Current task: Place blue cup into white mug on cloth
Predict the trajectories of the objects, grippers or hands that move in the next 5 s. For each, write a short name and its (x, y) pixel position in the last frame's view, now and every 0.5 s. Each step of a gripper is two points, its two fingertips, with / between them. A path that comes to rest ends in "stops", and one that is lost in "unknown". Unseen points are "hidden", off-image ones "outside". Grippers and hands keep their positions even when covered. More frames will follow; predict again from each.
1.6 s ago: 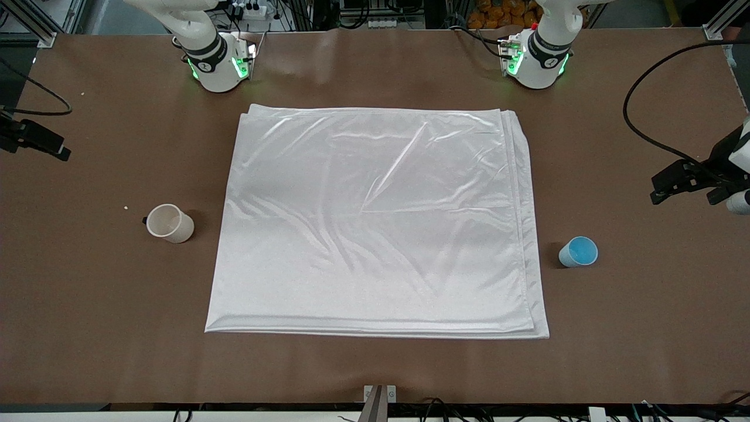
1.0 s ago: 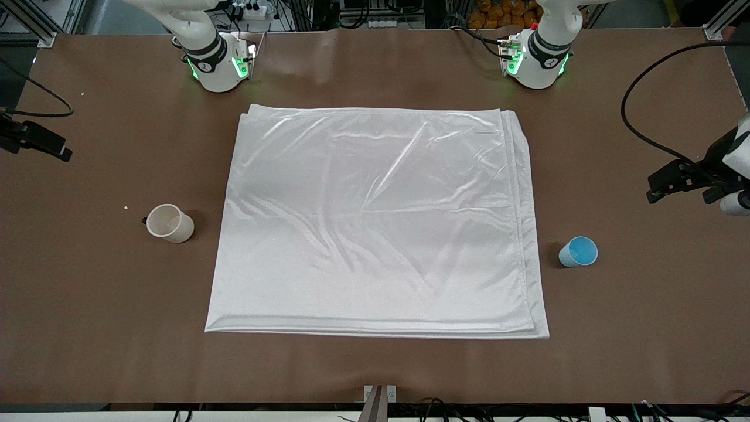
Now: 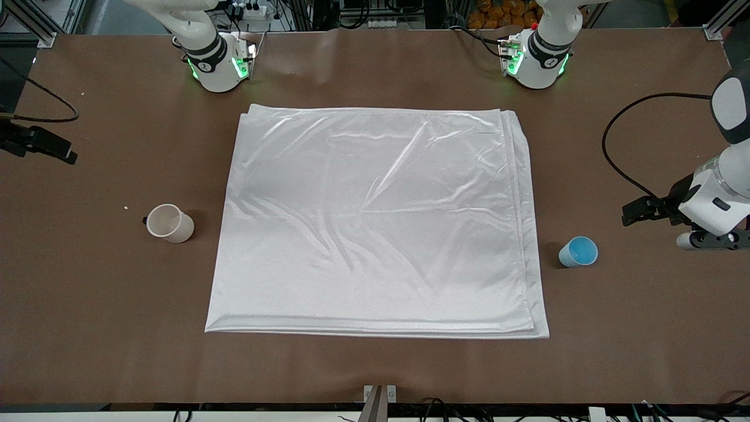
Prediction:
blue cup: (578, 252) (578, 252) (578, 252) (578, 252) (578, 252) (578, 252) (579, 250) (578, 252) (581, 251) (594, 233) (606, 216)
robot's left gripper: (625, 222)/(669, 221) (607, 238)/(646, 236) (587, 254)/(621, 252) (584, 257)/(616, 255) (580, 255)/(611, 252) (579, 253)/(604, 251) (586, 252)/(587, 252) (586, 255)/(587, 254) (588, 255)/(589, 255) (609, 237)/(610, 237) (617, 221)/(619, 221)
robot's right gripper: (27, 152)/(73, 159) (48, 166)/(92, 168) (69, 189)/(111, 178) (91, 205)/(125, 183) (105, 224)/(130, 197) (120, 235)/(140, 207) (129, 236)/(143, 207) (134, 235)/(145, 207) (137, 236)/(147, 207) (139, 235)/(149, 206) (146, 234)/(154, 208)

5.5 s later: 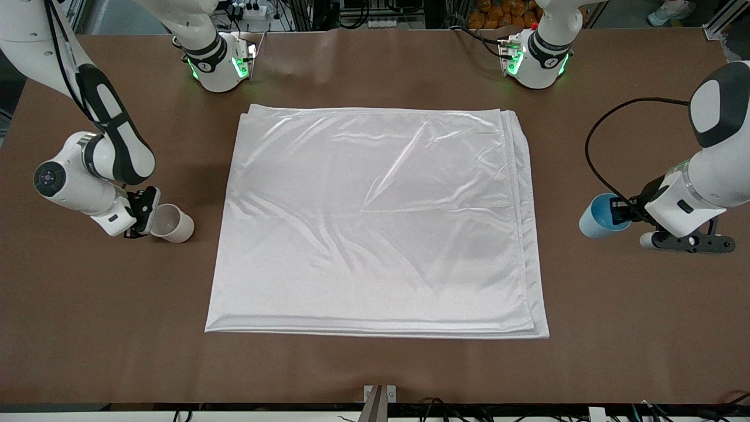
white mug: (170, 223) (179, 224) (232, 217) (284, 209) (324, 206) (346, 208) (368, 209) stops
blue cup: (604, 216) (604, 217) (603, 217) (602, 217) (600, 217) (598, 216) (596, 215) (596, 215) (591, 216) (570, 212) (499, 192)
robot's left gripper: (615, 221)/(617, 221) (614, 221)/(616, 221) (612, 221)/(614, 222) (610, 222)/(612, 222) (612, 222)/(614, 222) (608, 220)/(610, 220) (606, 220)/(608, 220) (608, 221)/(610, 221) (603, 221)/(605, 221) (582, 218)/(584, 219) (513, 200)/(515, 200)
robot's right gripper: (152, 229)/(157, 215) (163, 230)/(164, 224) (209, 236)/(210, 230) (271, 223)/(272, 217) (310, 211)/(311, 205) (339, 204)/(340, 198) (347, 211)/(348, 205) (345, 220)/(351, 198) (323, 222)/(334, 193) (270, 200)/(290, 170) (226, 171)/(255, 142)

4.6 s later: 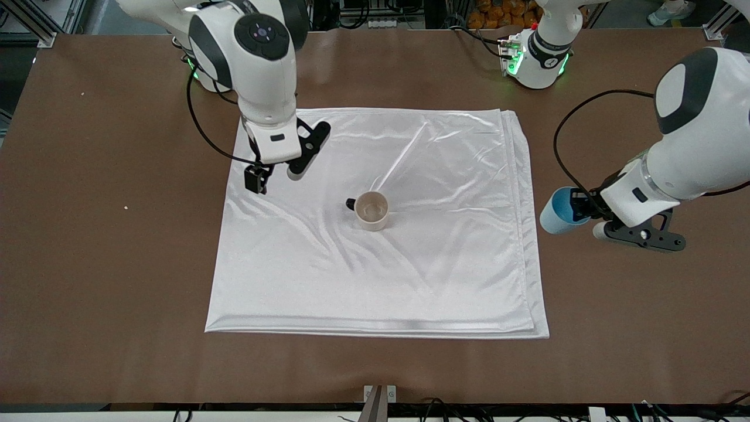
blue cup: (565, 211) (482, 188) (414, 177) (369, 188) hidden hidden hidden (373, 207) stops
robot's left gripper: (575, 217)/(577, 217) (492, 193)/(494, 193) (416, 183)/(418, 183) (380, 189)/(382, 189) (378, 200)/(380, 200) (383, 204)/(384, 205) (381, 207)/(383, 207) (368, 213)/(395, 214) (406, 231)/(446, 228) (492, 241)/(536, 233) (553, 240)/(598, 238)
robot's right gripper: (261, 191)/(283, 160) (216, 171)/(247, 142) (182, 177)/(221, 151) (114, 179)/(165, 161) (87, 176)/(141, 168) (83, 168)/(134, 167) (65, 149)/(114, 153) (38, 146)/(83, 154) (39, 148)/(84, 156) stops

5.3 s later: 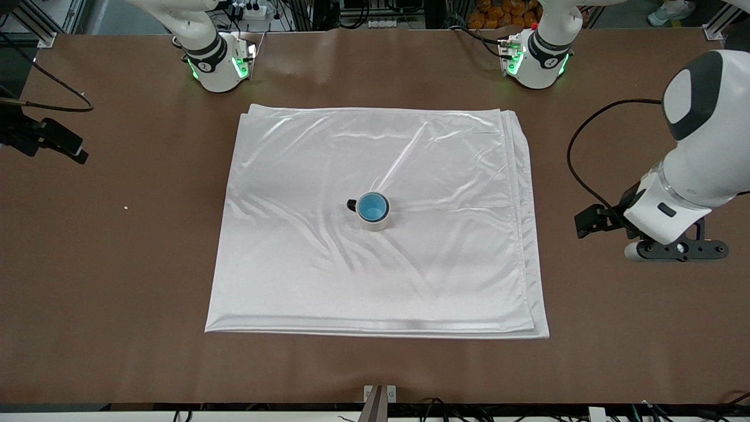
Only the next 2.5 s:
robot's left gripper: (580, 235)/(626, 234) (610, 228)/(656, 228) (622, 223)/(669, 223) (630, 220)/(678, 219) (635, 216)/(684, 214) (635, 215)/(683, 214)

